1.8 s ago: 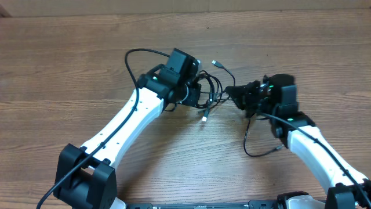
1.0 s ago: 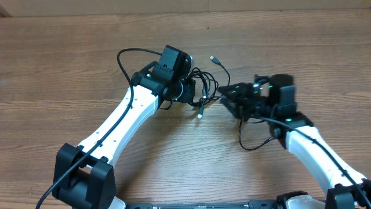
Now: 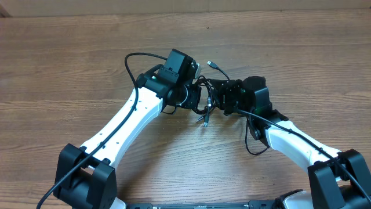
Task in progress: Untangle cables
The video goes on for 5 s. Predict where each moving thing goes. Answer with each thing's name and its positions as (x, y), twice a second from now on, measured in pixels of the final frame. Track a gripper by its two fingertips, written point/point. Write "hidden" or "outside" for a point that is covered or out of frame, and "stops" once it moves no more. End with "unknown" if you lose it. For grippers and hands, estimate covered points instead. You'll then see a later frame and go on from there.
short black cable: (203, 99) (204, 100) (196, 95) (187, 89) (187, 89) (190, 91) (189, 91) (187, 90) (187, 89) (189, 87) (190, 85)
long black USB cable: (221, 107) (222, 108) (215, 103) (207, 97) (207, 97) (209, 99) (208, 99) (207, 100) (206, 98) (205, 94) (205, 90)
black cable with silver plug: (206, 101) (207, 102) (200, 96) (190, 89) (190, 89) (194, 92) (194, 93) (193, 93) (193, 92) (194, 90) (195, 88)
robot's left gripper: (196, 100)/(196, 100) (197, 101)/(197, 101) (184, 94)/(184, 94) (173, 88)/(173, 88) (173, 88)/(173, 88) (178, 91)/(178, 91) (186, 96)/(186, 96) (179, 93)/(179, 93) (175, 91)/(175, 91) (178, 84)/(178, 84) (178, 82)/(178, 82)
robot's right gripper: (213, 83)/(213, 90) (215, 92)/(215, 92) (222, 89)/(222, 89) (235, 89)/(235, 89) (214, 87)/(216, 98) (216, 81)/(216, 95) (217, 84)/(217, 95) (225, 109)/(225, 109) (225, 113)/(227, 125) (242, 99)/(247, 118) (226, 107)/(239, 116)

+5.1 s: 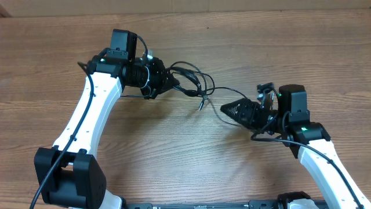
short black cable: (191, 85) (185, 99) (176, 106) (169, 111) (170, 111) (172, 112) (172, 112) (174, 112) (170, 116) (167, 115) (172, 109)
long black USB cable: (205, 89) (200, 97) (194, 103) (188, 106) (189, 106) (190, 106) (190, 106) (191, 107) (191, 114) (190, 117) (193, 113)
black cable with silver plug: (195, 87) (192, 96) (183, 102) (177, 106) (178, 106) (179, 107) (179, 107) (180, 108) (178, 112) (177, 113) (181, 109)
robot's left gripper: (178, 83)/(178, 83) (176, 95)/(176, 94) (171, 95)/(171, 95) (133, 117)/(151, 94) (150, 135)/(163, 117) (160, 130)/(166, 116) (163, 127)/(167, 115) (165, 125)/(167, 118) (163, 125)/(163, 125) (151, 118)/(151, 118) (163, 105)/(163, 104)
robot's right gripper: (222, 109)/(234, 117) (212, 112)/(222, 124) (204, 115)/(216, 131) (207, 110)/(221, 128) (210, 109)/(224, 127) (212, 117)/(227, 136) (212, 118)/(227, 137) (213, 120)/(228, 140) (214, 125)/(230, 145) (215, 127)/(231, 147) (204, 109)/(218, 128)

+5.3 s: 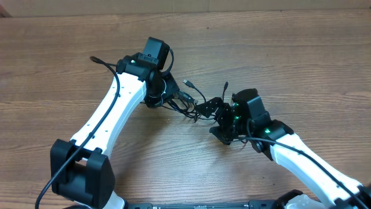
short black cable: (180, 106) (179, 99) (181, 102) (179, 111) (180, 113) (180, 114) (180, 114) (180, 114) (180, 112) (178, 111) (177, 113)
long black USB cable: (198, 109) (197, 106) (198, 108) (196, 114) (195, 116) stops
black cable with silver plug: (188, 106) (187, 102) (189, 104) (187, 111) (186, 113) stops
robot's left gripper: (170, 97)/(170, 97) (174, 91)/(174, 91) (177, 93)/(177, 93) (166, 101)/(179, 93) (153, 116)/(167, 107) (154, 122)/(164, 113) (156, 123)/(160, 120) (153, 119)/(161, 112) (154, 118)/(159, 114) (155, 119)/(155, 119) (158, 118)/(160, 117)
robot's right gripper: (197, 109)/(210, 129) (190, 107)/(201, 128) (189, 106)/(199, 126) (192, 113)/(203, 135) (199, 119)/(212, 141) (202, 121)/(215, 143) (204, 123)/(217, 145) stops

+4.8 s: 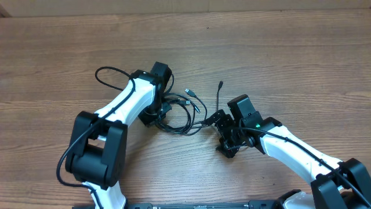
short black cable: (176, 114) (177, 113) (177, 113) (177, 113) (177, 113) (178, 112) (181, 111) (183, 111) (179, 107) (179, 105) (182, 99)
long black USB cable: (192, 118) (194, 117) (194, 117) (194, 117) (194, 117) (194, 116) (197, 115) (198, 114) (195, 112) (195, 110) (196, 105)
black cable with silver plug: (184, 114) (185, 113) (185, 113) (185, 113) (185, 113) (185, 113) (188, 112) (190, 111) (187, 108) (187, 106) (187, 100)
robot's left gripper: (155, 121)/(155, 121) (159, 118)/(160, 117) (157, 120)/(163, 115) (157, 118)/(162, 114) (157, 123)/(162, 119) (160, 120)/(164, 115) (165, 118)/(169, 114) (168, 118)/(168, 118) (170, 102)/(170, 102) (173, 100)/(173, 100) (177, 96)/(177, 96)
robot's right gripper: (204, 124)/(217, 147) (203, 125)/(216, 148) (203, 125)/(216, 148) (203, 125)/(216, 148) (203, 125)/(217, 148) (203, 125)/(217, 147) (203, 125)/(217, 148) (205, 128)/(219, 151) (187, 120)/(202, 136) (189, 116)/(202, 136) (191, 124)/(204, 145)

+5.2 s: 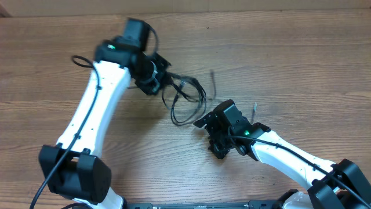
short black cable: (184, 96) (174, 86) (173, 83) (186, 87) (192, 89) (166, 86) (171, 80) (189, 81) (196, 88) (203, 95) (203, 96)
long black USB cable: (197, 103) (186, 89) (183, 88) (193, 91) (200, 90) (174, 85) (177, 80) (197, 82) (208, 88) (220, 94) (223, 95)
black cable with silver plug: (187, 97) (177, 87) (175, 83) (188, 87) (196, 87) (171, 83) (173, 77) (191, 76) (199, 79) (207, 83) (208, 84)
robot's left gripper: (170, 80)/(170, 79) (162, 71)/(163, 70) (160, 74)/(160, 73) (189, 83)/(189, 83) (179, 74)/(179, 74) (126, 53)/(126, 53) (156, 36)/(156, 36) (206, 66)/(211, 66) (197, 79)/(214, 78) (193, 77)/(211, 75) (183, 73)/(196, 64)
robot's right gripper: (197, 125)/(210, 146) (187, 121)/(204, 137) (177, 116)/(190, 125) (192, 102)/(203, 109) (230, 107)/(240, 123) (261, 107)/(269, 127) (241, 114)/(256, 136) (251, 117)/(266, 139) (260, 114)/(276, 134) (259, 119)/(276, 139) (257, 121)/(274, 142)

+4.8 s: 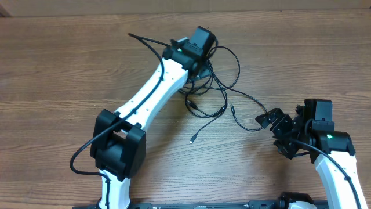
short black cable: (203, 96) (203, 96) (203, 96) (200, 94) (197, 92) (196, 90) (171, 72) (99, 82) (28, 108) (52, 86) (63, 96)
black cable with silver plug: (208, 84) (208, 84) (208, 84) (205, 84) (202, 85) (201, 87) (197, 91) (194, 93) stops
robot's left gripper: (182, 77)/(199, 69) (187, 77)/(201, 64) (191, 74)/(201, 61) (196, 78)/(196, 78) (199, 78)/(199, 78) (198, 82)/(198, 82) (191, 63)/(191, 63) (36, 50)/(36, 50) outside (32, 55)/(32, 55) (28, 66)/(28, 66)
robot's right gripper: (258, 120)/(274, 141) (256, 122)/(273, 144) (256, 121)/(273, 142) (256, 122)/(273, 143) (243, 108)/(259, 116) (243, 92)/(252, 103) (232, 96)/(245, 106) (235, 102)/(250, 117) (235, 104)/(250, 119) (236, 104)/(253, 119) (237, 104)/(254, 119)

